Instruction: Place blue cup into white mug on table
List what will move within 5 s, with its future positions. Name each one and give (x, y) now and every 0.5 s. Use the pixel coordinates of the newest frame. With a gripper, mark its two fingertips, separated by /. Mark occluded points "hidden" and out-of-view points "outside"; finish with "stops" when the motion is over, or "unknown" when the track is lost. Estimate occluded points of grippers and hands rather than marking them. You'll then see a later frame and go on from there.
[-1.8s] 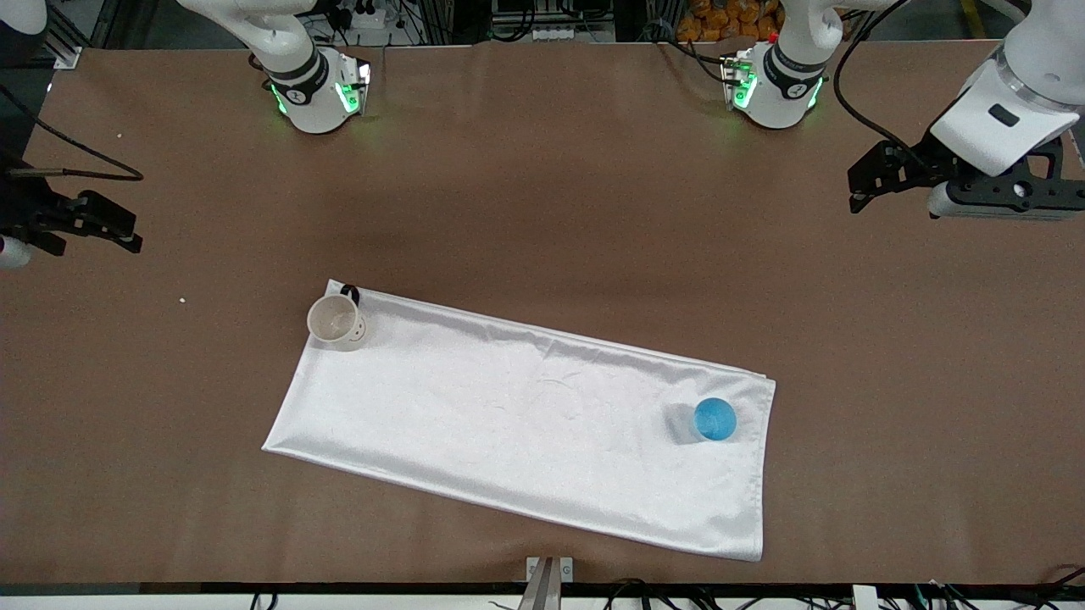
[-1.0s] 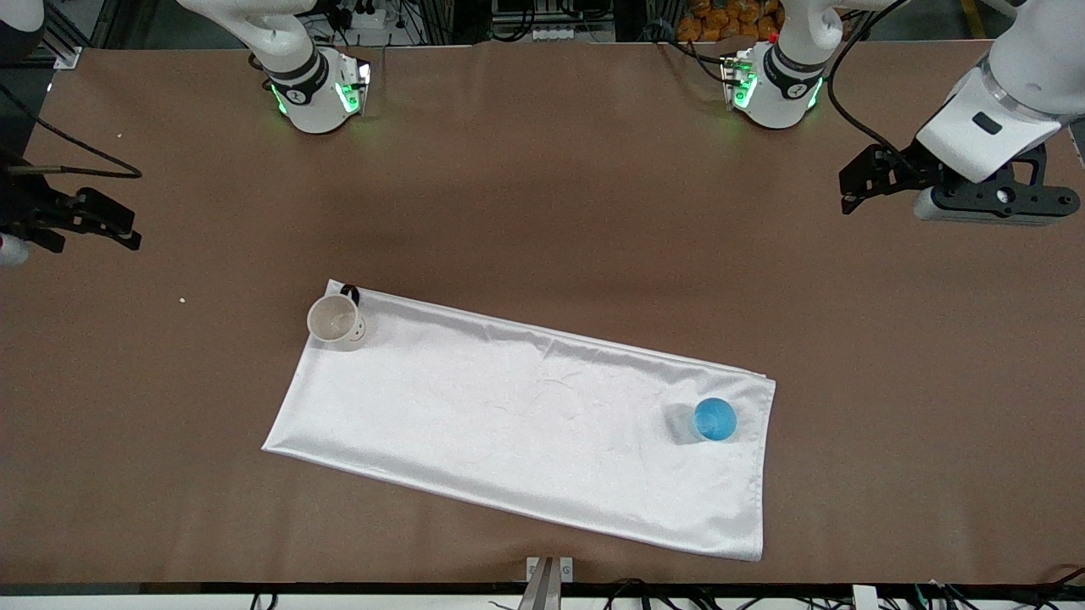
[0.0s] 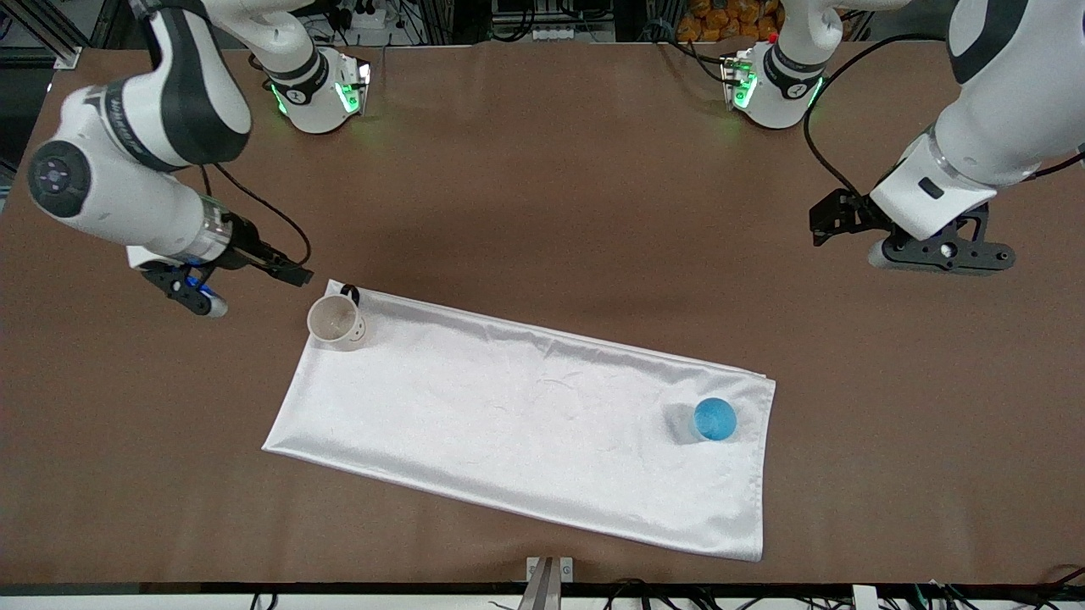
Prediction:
white mug: (337, 320) (337, 320) (337, 320) (337, 320) (336, 322) (333, 326) (334, 330) (417, 304) (476, 268) (508, 238) (520, 240)
left gripper: (217, 305)/(183, 281) (280, 310)/(253, 288) (310, 324)/(283, 303) (321, 330)/(297, 315) (326, 333)/(308, 327) (323, 333)/(312, 338) (324, 334)/(314, 341) (406, 296)/(397, 302) (466, 256)/(458, 260) (501, 226)/(498, 221) (515, 229)/(514, 221)
right gripper: (882, 263)/(958, 268) (836, 297)/(909, 305) (790, 330)/(856, 341) (765, 357)/(826, 368) (736, 380)/(794, 393) (705, 393)/(760, 408) (687, 398)/(741, 415) (684, 404)/(734, 424) (685, 406)/(731, 429) (688, 407)/(731, 432) (694, 408)/(732, 431)

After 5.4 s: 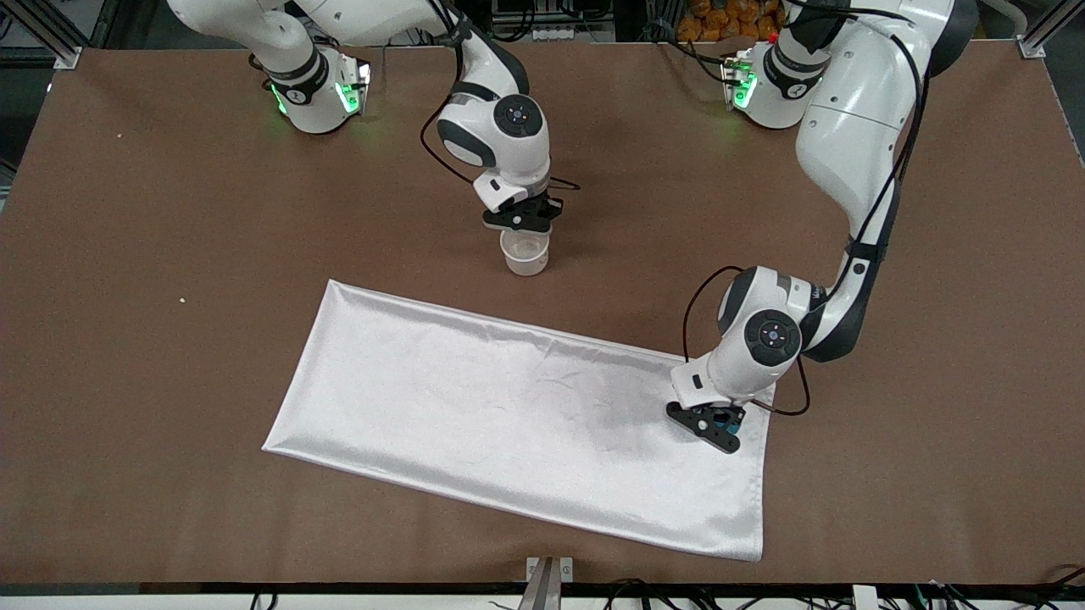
blue cup: (719, 419) (723, 421) hidden hidden hidden (615, 310) (551, 268) (532, 248) (525, 241) stops
left gripper: (522, 237)/(522, 229) (525, 233)/(528, 222) (528, 224)/(535, 214) (478, 255)/(487, 245) (337, 331)/(346, 323) (232, 366)/(241, 359) (207, 369)/(217, 363) (75, 328)/(83, 321) (10, 257)/(18, 250) (23, 238)/(35, 231) (51, 251)/(64, 244)
right gripper: (700, 408)/(734, 430) (704, 411)/(738, 433) (708, 417)/(743, 438) (708, 403)/(744, 423) (669, 354)/(706, 372) (591, 301)/(627, 317) (527, 258)/(561, 271) (509, 244)/(541, 241) (504, 238)/(533, 231) (502, 235)/(531, 225) (504, 234)/(531, 222)

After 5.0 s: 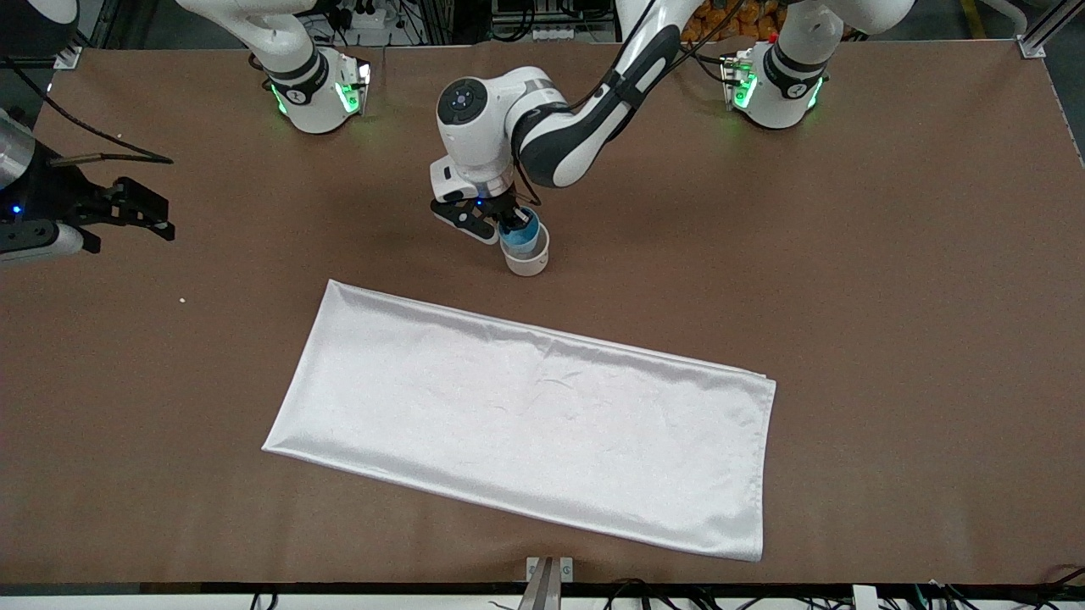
left gripper: (51, 251)/(64, 244) (56, 257)/(70, 250) (58, 259)/(71, 252) (61, 262)/(74, 255) (68, 268)/(81, 262) (84, 282)/(98, 275) (95, 298)/(108, 291) (95, 298)/(108, 291) (110, 305)/(124, 298) (70, 302)/(83, 295) outside
right gripper: (504, 234)/(531, 222) (503, 236)/(532, 224) (500, 237)/(533, 227) (501, 235)/(537, 230) (509, 231)/(547, 231) (547, 229)/(590, 231) (628, 243)/(672, 244) (705, 249)/(751, 252) (810, 259)/(856, 263) (865, 222)/(912, 224) (917, 229)/(993, 227)

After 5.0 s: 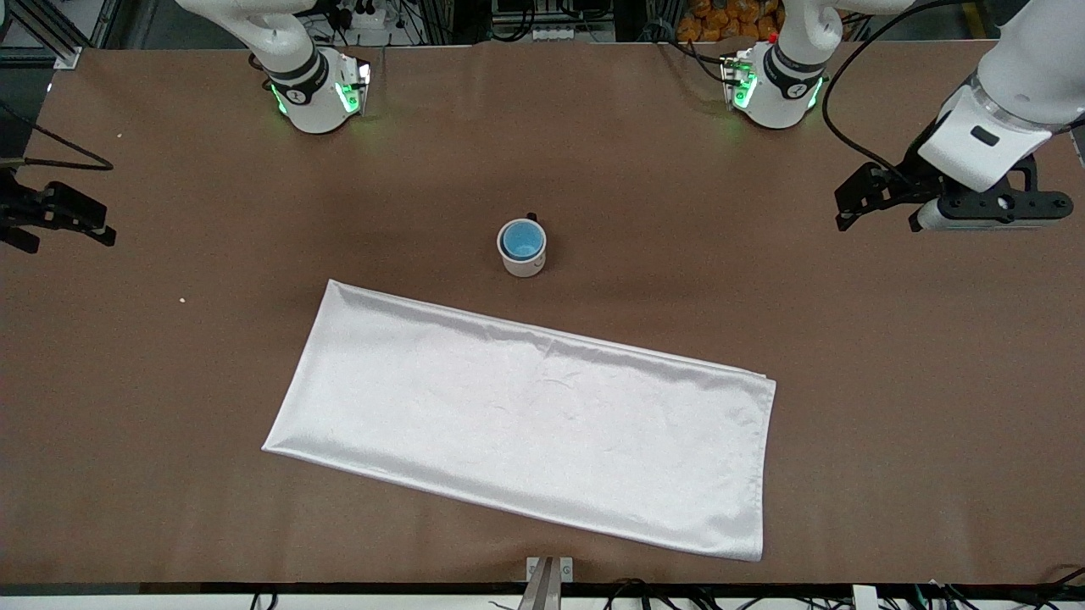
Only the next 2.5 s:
right gripper: (917, 229)/(993, 227) (921, 233)/(999, 231) (929, 233)/(1009, 229) (935, 238)/(1015, 233) (932, 243)/(1012, 238) (926, 246)/(1004, 242)

